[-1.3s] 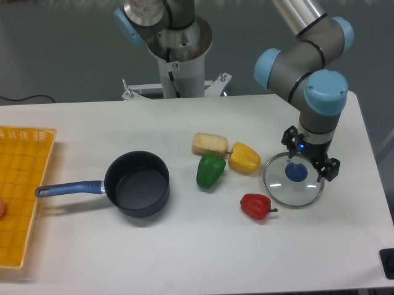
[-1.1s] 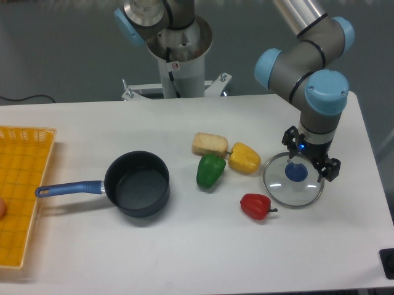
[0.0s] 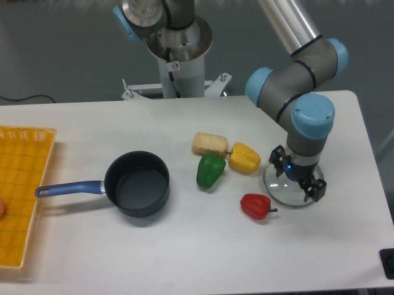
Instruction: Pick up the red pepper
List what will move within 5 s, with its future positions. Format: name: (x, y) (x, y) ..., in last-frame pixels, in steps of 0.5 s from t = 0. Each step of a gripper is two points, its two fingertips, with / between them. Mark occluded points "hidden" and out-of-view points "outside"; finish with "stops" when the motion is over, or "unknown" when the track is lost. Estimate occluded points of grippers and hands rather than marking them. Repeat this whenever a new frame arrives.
red bell pepper: (256, 206) (256, 206) (256, 206) (256, 206) (256, 206) (256, 206) (256, 206) (256, 206) (256, 206) (245, 211) (238, 214)
gripper: (315, 196)/(288, 174) (310, 216)/(287, 190) (307, 225)/(295, 194) (297, 231)/(289, 202) (296, 226)/(290, 198) (291, 222)/(286, 197) (289, 220)/(284, 200) (286, 221)/(282, 204) (286, 219)/(282, 206) (288, 209)/(288, 209) (286, 218)/(279, 197)

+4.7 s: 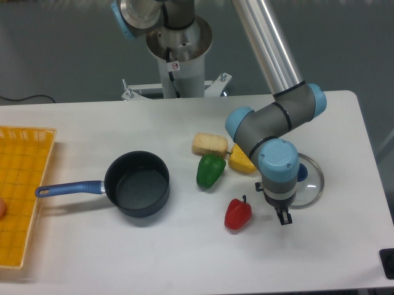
red bell pepper: (238, 214) (238, 214) (238, 216) (238, 218) (241, 219) (243, 220) (244, 220) (245, 220) (248, 219) (249, 216) (251, 210)
gripper: (286, 210)/(286, 210) (281, 216)/(263, 191) (277, 213)/(251, 193) (264, 220)/(235, 206) (261, 223)/(232, 208) (264, 220)/(233, 208) (267, 216)/(233, 215) (276, 214)/(243, 221) (274, 214)/(243, 223) (266, 218)/(250, 222) (263, 219)/(258, 220)

